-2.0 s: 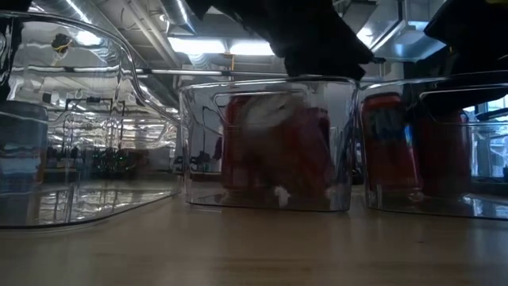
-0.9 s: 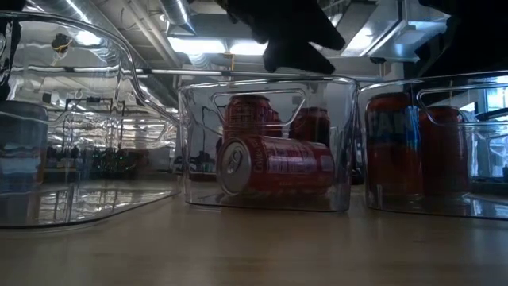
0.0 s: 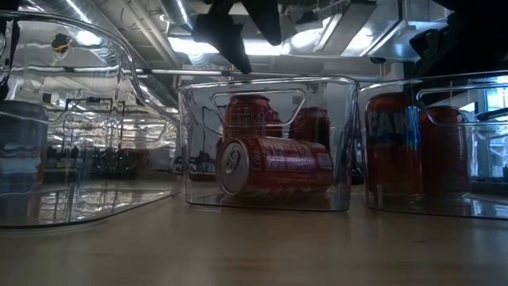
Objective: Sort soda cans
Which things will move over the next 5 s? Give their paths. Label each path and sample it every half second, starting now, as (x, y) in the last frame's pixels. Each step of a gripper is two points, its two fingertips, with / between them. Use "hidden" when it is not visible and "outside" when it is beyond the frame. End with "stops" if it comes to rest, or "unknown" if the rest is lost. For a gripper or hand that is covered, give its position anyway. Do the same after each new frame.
red Coca-Cola can: (275, 166) (275, 166) (275, 166) (277, 168) (283, 168) (280, 167) (276, 152) (276, 123) (274, 101) (272, 79) (266, 83)
robot's left gripper: (249, 72)/(276, 44) (242, 104)/(280, 78) (246, 132)/(289, 111) (240, 172)/(283, 162) (246, 180)/(286, 172) (249, 174)/(282, 166) (243, 153)/(275, 143) (244, 120)/(275, 103) (240, 76)/(268, 45) (239, 62)/(264, 25) (246, 68)/(268, 38)
robot's right gripper: (407, 93)/(406, 93) (408, 95)/(408, 95) (408, 95)/(408, 95) (408, 95)/(407, 95) (408, 95)/(407, 95) (408, 95)/(408, 95) (408, 95)/(408, 95) (408, 95)/(407, 95) (387, 37)/(387, 38) (323, 28)/(322, 28) (311, 97)/(311, 97)

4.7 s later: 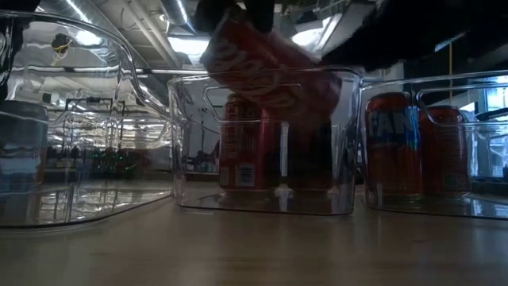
red Coca-Cola can: (271, 70) (263, 92) (257, 110) (259, 114) (257, 124) (255, 138) stops
robot's left gripper: (239, 63)/(262, 29) (247, 76)/(270, 50) (248, 89)/(270, 69) (258, 91)/(280, 74) (268, 89)/(291, 73) (259, 87)/(275, 75) (223, 34)/(235, 15) outside outside outside outside
robot's right gripper: (317, 65)/(317, 65) (309, 101)/(309, 101) (301, 116)/(301, 116) (296, 124)/(296, 124) (293, 122)/(293, 122) (299, 83)/(299, 83) (345, 35)/(345, 35) (404, 47)/(404, 47) (411, 40)/(410, 40) (410, 58)/(410, 58) (409, 83)/(408, 83)

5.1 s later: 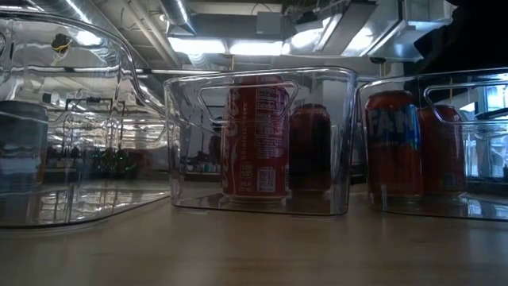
robot's right gripper: (409, 88)/(408, 88) (403, 82)/(402, 82) (393, 72)/(393, 72) (393, 73)/(392, 73) (390, 86)/(390, 86) (390, 86)/(389, 86) (392, 85)/(392, 85) (410, 81)/(410, 82) (444, 23)/(443, 23) outside outside

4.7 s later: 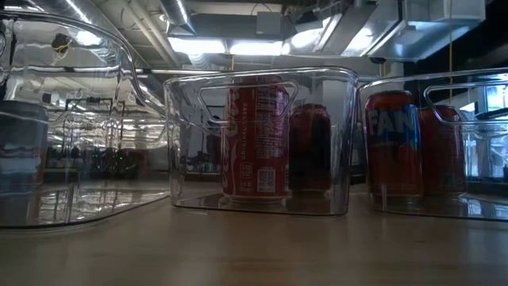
red strawberry Fanta can: hidden hidden hidden (392, 74) (394, 81) (398, 84) (406, 79) (402, 84) (404, 116) (404, 136) (412, 139)
robot's left gripper: outside (350, 28)/outside (368, 57)/(395, 23) (367, 67)/(392, 40) (370, 75)/(396, 49) (376, 71)/(403, 45) (400, 59)/(431, 26) (401, 60)/(432, 27) (398, 78)/(429, 52) (396, 111)/(425, 94) (394, 108)/(430, 87)
robot's right gripper: outside outside (466, 25)/(466, 25) (454, 74)/(454, 74) (456, 97)/(455, 97) (455, 120)/(455, 120) (446, 126)/(446, 126) (451, 124)/(451, 124) (466, 73)/(466, 73) stops

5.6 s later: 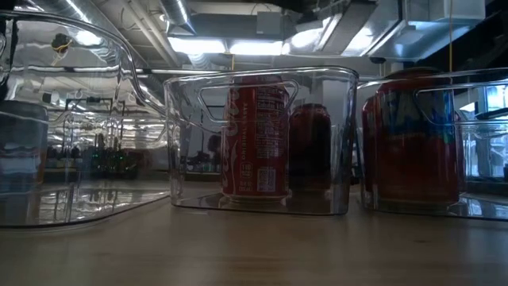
red strawberry Fanta can: (417, 139) (414, 139) (400, 141) stops
robot's left gripper: (309, 11)/outside (190, 14)/outside (170, 17)/(169, 11) (149, 43)/(148, 30) (157, 83)/(158, 67) (149, 106)/(149, 101) (146, 113)/(145, 109) (149, 110)/(147, 106) (149, 110)/(147, 106) (148, 110)/(147, 106) (146, 115)/(145, 112)
robot's right gripper: (475, 81)/(475, 81) (433, 96)/(430, 97) (385, 78)/(387, 75) (372, 83)/(382, 74) (400, 112)/(415, 106) (386, 111)/(401, 108) (375, 125)/(395, 116) (379, 131)/(399, 124) (386, 141)/(408, 132) (391, 155)/(412, 143) (402, 157)/(422, 145)

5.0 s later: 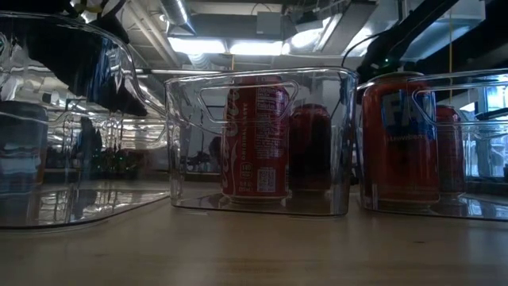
silver and orange can: hidden hidden hidden hidden hidden hidden hidden hidden (322, 84) (261, 41) (194, 54)
robot's left gripper: (146, 115)/(145, 112) (148, 113)/(147, 109) (148, 113)/(147, 109) (148, 113)/(147, 109) (148, 113)/(147, 109) (148, 113)/(147, 109) (148, 113)/(146, 110) (148, 113)/(147, 110) (147, 115)/(150, 106) (161, 76)/(163, 60) (150, 34)/(145, 4)
robot's right gripper: (402, 157)/(422, 145) (408, 154)/(427, 145) (425, 146)/(437, 140) (427, 150)/(438, 143) (441, 153)/(448, 145) (447, 154)/(454, 147) (442, 149)/(449, 143) (387, 116)/(396, 113) (326, 76)/(333, 80) (272, 29)/(279, 45) (205, 40)/(217, 61)

